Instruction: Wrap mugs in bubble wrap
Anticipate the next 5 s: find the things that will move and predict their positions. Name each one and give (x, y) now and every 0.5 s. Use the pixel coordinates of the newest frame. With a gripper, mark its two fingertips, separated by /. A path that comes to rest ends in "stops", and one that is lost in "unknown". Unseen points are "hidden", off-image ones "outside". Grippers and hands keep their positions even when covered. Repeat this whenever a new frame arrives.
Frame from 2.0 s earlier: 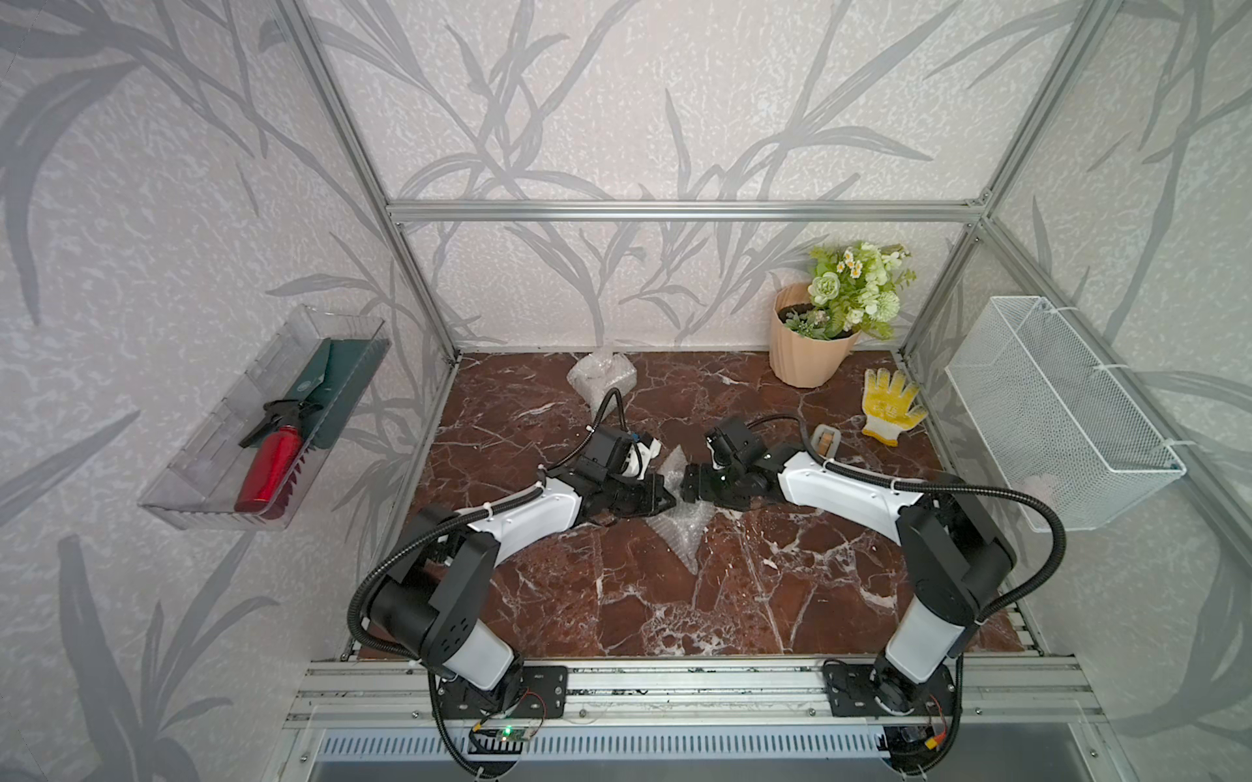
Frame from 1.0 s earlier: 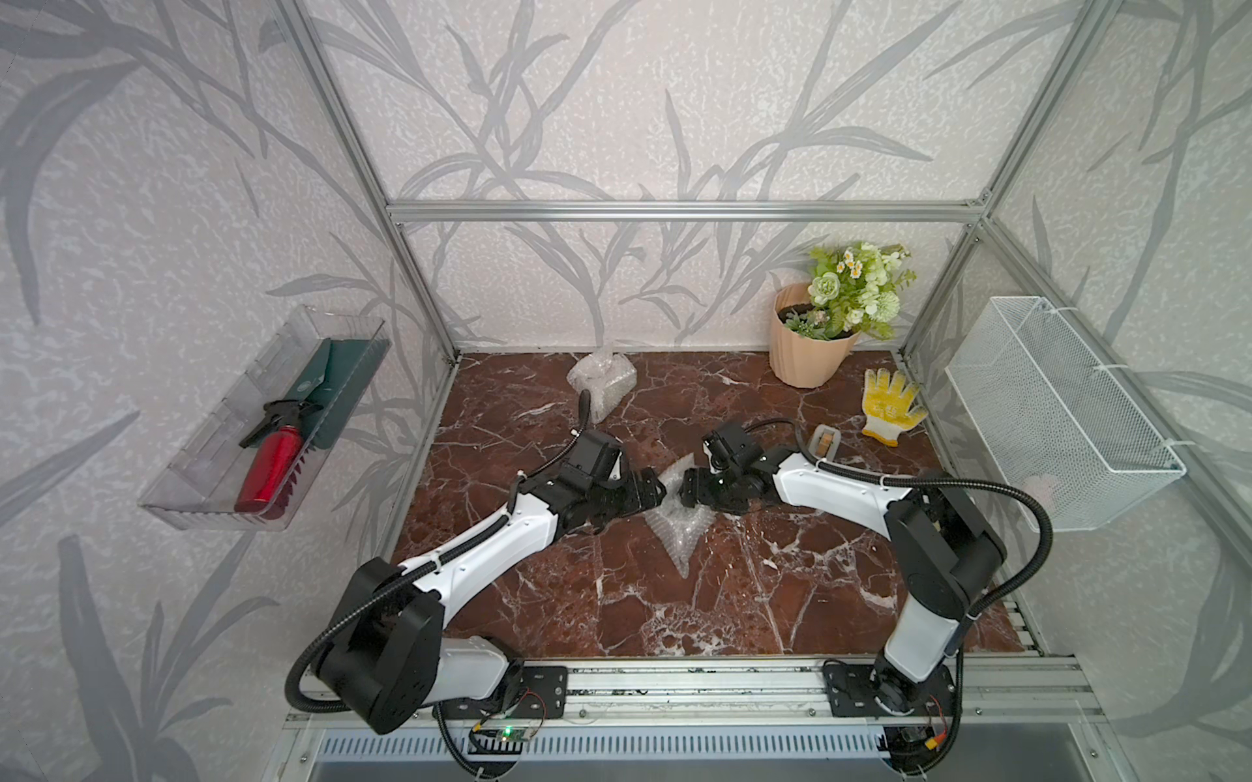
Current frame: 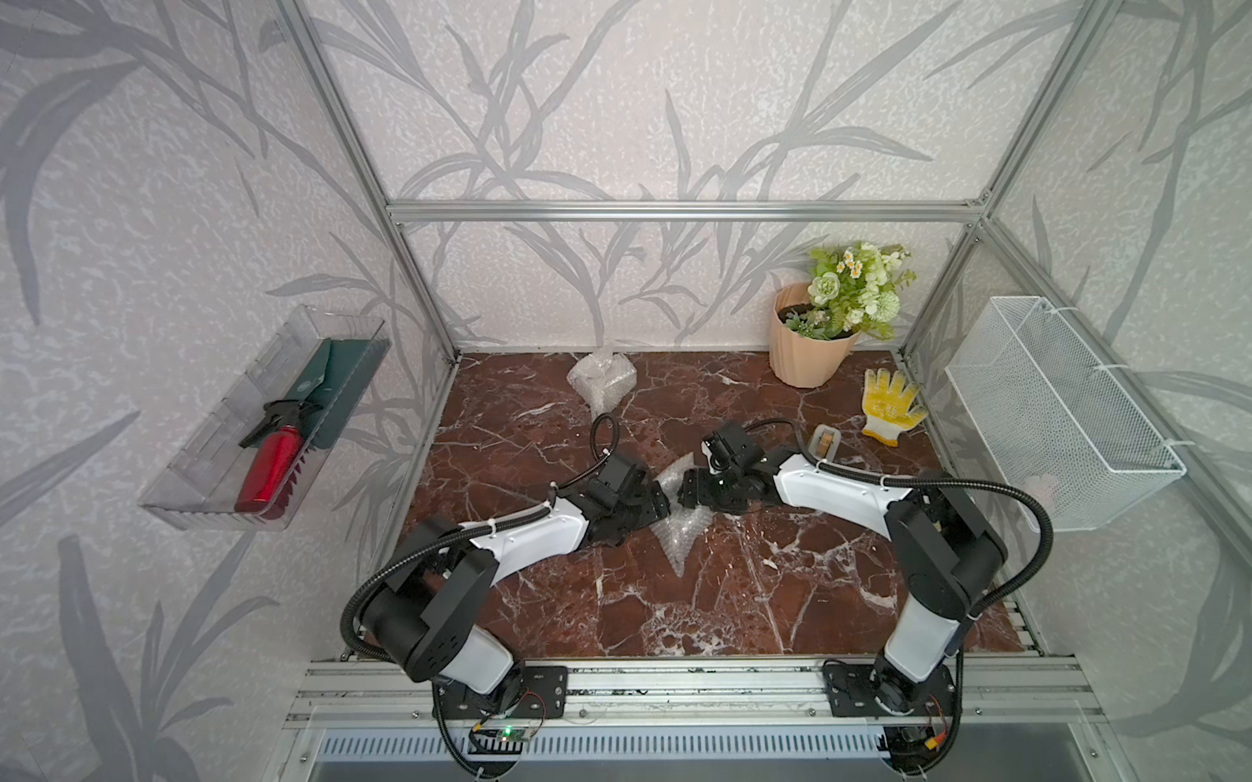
robot's right gripper: (678, 498)/(710, 503) (751, 452)/(784, 457) (820, 461)/(839, 471) (819, 456)/(830, 464) (814, 451)/(821, 459) (818, 456)/(819, 458) (816, 454)/(816, 454) (814, 456)/(814, 457) (813, 463)/(813, 464) (805, 467)/(805, 467) (804, 492)/(805, 493)

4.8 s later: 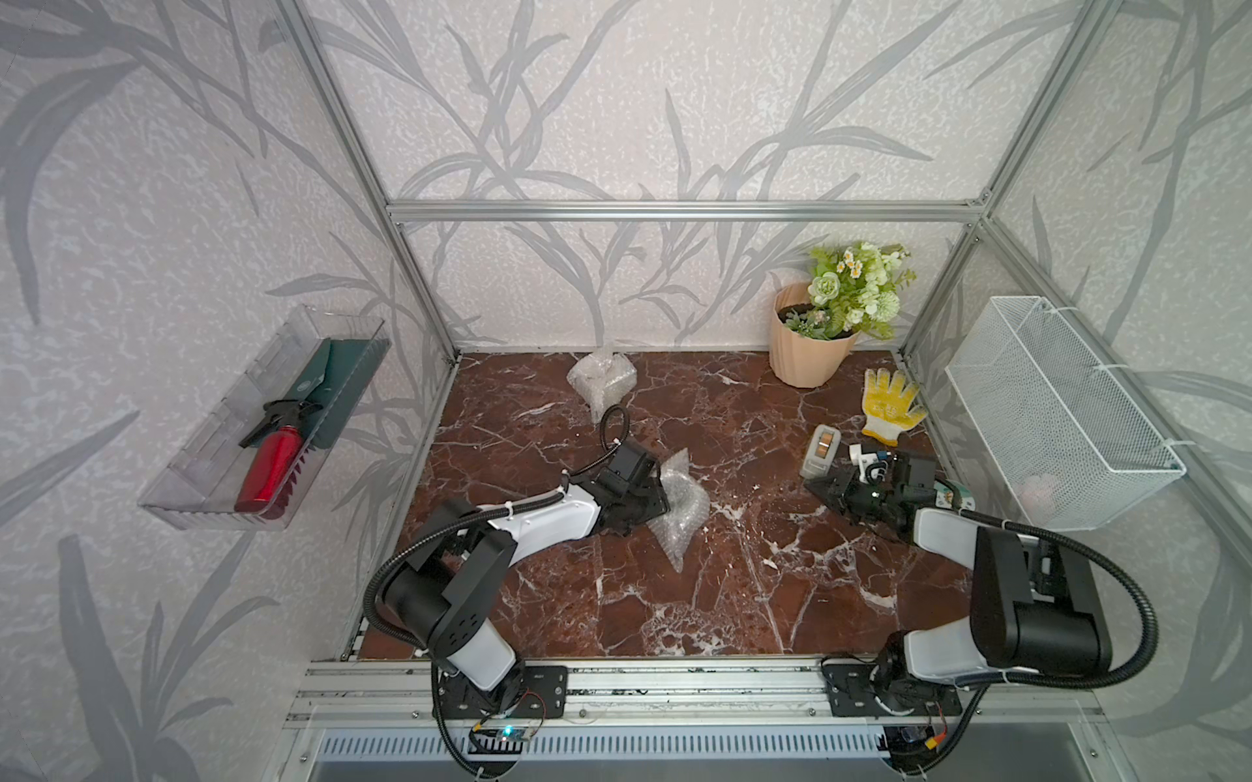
robot's right gripper: (804, 484)/(804, 485) (805, 502)/(806, 503) (811, 506)/(812, 506) (812, 518)/(812, 519) (767, 441)/(768, 442) (684, 458)/(685, 458) (692, 497)/(693, 497) (693, 501)/(694, 501) (691, 503)/(693, 503) (689, 489)/(701, 490) (693, 478)/(694, 478)

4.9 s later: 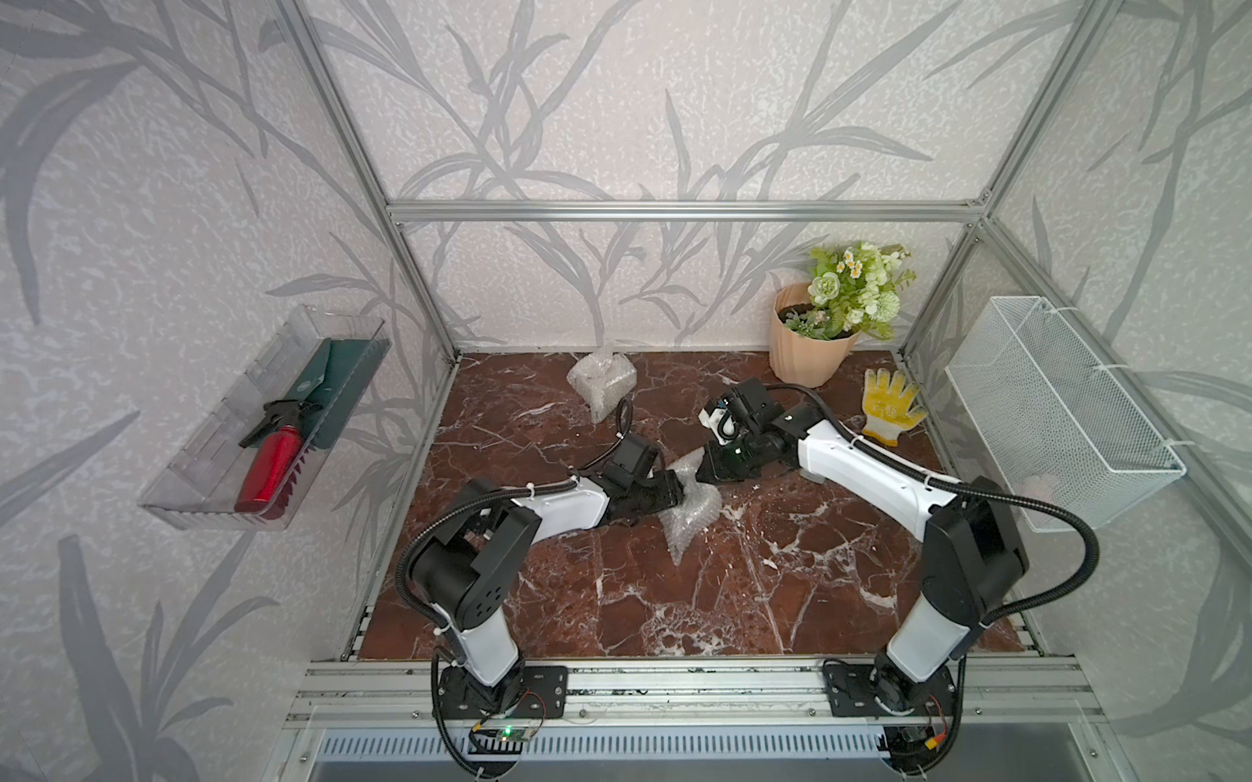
robot's left gripper: (659, 501)/(685, 492) (659, 501)/(685, 492) (659, 501)/(685, 492) (659, 501)/(685, 493) (658, 501)/(685, 493) (657, 501)/(684, 492) (633, 502)/(668, 491) (614, 505)/(652, 497) (542, 487)/(591, 471) (472, 498)/(523, 486) (479, 465)/(527, 453)
robot's right gripper: (695, 479)/(701, 479) (699, 507)/(700, 507) (699, 505)/(700, 505) (683, 482)/(684, 482) (685, 474)/(686, 474) (678, 466)/(679, 467) (705, 435)/(707, 435) (759, 463)/(767, 463) (761, 467)/(789, 468) (814, 477)/(862, 478) (804, 461)/(849, 456)

